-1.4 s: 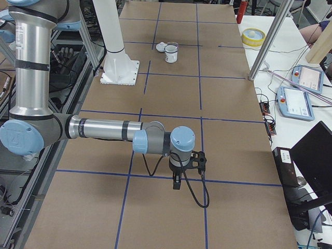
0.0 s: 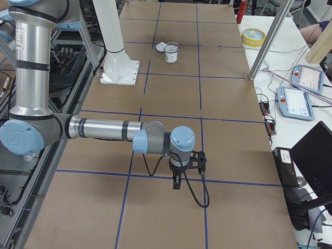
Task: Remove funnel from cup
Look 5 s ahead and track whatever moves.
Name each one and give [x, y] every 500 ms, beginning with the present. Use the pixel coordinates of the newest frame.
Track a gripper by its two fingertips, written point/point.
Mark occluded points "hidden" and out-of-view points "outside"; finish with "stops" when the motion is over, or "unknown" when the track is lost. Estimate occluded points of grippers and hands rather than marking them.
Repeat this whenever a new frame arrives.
clear glass funnel: [172, 47] [172, 47] [172, 47] [172, 47] [172, 47] [172, 47] [172, 47] [172, 47] [172, 47] [178, 41] [185, 36]
robot's left gripper: outside/[189, 1] [191, 5]/[195, 8] [188, 20]/[196, 21] [180, 35]/[190, 37] [176, 45]/[185, 48] [174, 48]/[184, 50] [175, 49]/[182, 51] [175, 50]/[180, 52] [177, 50]/[178, 50] [177, 42]/[178, 42] [187, 32]/[187, 32]

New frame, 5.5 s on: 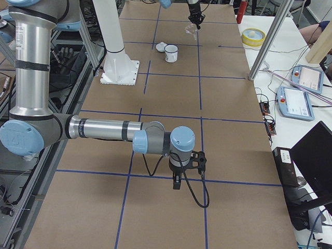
clear glass funnel: [192, 30] [207, 40] [207, 44] [207, 49] [207, 52] stops
robot's left gripper: [201, 33]/[202, 33] [213, 37]/[213, 37] [214, 43]/[214, 43] [212, 47]/[212, 47] [209, 50]/[210, 49] [206, 51]/[210, 48] [196, 42]/[204, 39] [183, 33]/[189, 34] [168, 35]/[173, 38] [160, 40]/[166, 44] [160, 44]/[165, 48]

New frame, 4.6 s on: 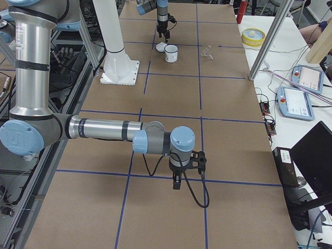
white lid with knob: [162, 47] [162, 47] [162, 47] [162, 47] [166, 44] [169, 42] [171, 41] [171, 43] [172, 45] stops
robot's left gripper: [160, 40]/[166, 45] [160, 45]/[165, 49] [161, 45]/[164, 47] [161, 45]/[163, 47] [162, 38]/[164, 39] [167, 35]/[169, 36] [170, 40]/[173, 42] [171, 43]/[173, 44] [169, 44]/[172, 45] stops

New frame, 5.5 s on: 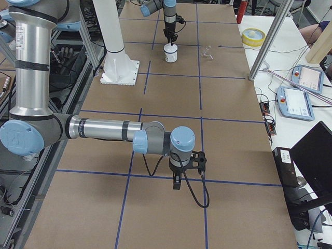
robot's left gripper: [169, 45]/[171, 47] [168, 44]/[173, 47] [174, 35]/[180, 39] [189, 13]/[191, 17] outside/[193, 1] outside stops

